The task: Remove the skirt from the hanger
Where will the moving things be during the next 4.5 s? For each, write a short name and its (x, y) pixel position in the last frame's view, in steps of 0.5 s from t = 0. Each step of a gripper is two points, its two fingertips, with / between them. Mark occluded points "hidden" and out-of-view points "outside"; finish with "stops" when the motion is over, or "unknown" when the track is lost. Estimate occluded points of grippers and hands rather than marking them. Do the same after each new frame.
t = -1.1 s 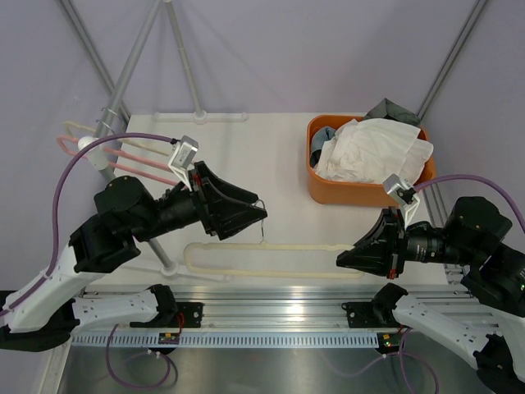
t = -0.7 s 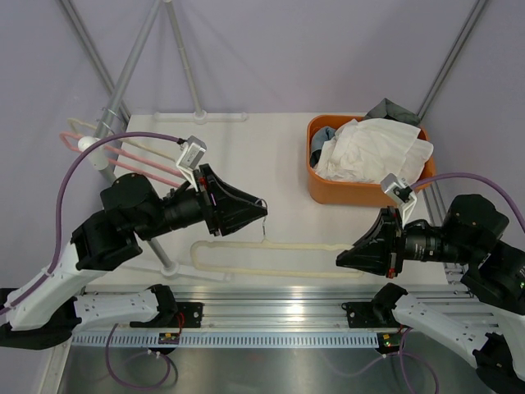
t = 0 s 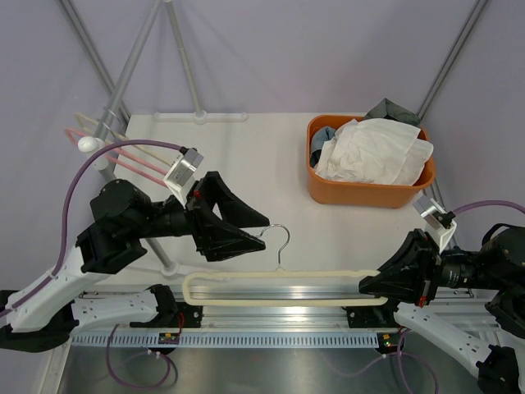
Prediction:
cream hanger with metal hook: (285, 283) (298, 265) (320, 192) (258, 126) (197, 105) (159, 113) (146, 123) (141, 126) (138, 126) (136, 125)
robot's left gripper: (268, 222)/(265, 243) (233, 195)/(238, 226) (262, 220)/(270, 247) (260, 253)/(270, 275) (258, 264)/(269, 283) (260, 265)/(272, 283) (260, 266)/(272, 283) (259, 267)/(271, 282) (258, 272)/(266, 284) unknown
robot's right gripper: (359, 283)/(359, 283) (367, 273)/(367, 273) (361, 206)/(361, 206) (288, 126)/(288, 126) (235, 102)/(235, 102) (207, 117)/(207, 117) (197, 127)/(197, 127) (214, 145)/(238, 125) (329, 187)/(358, 186) unknown

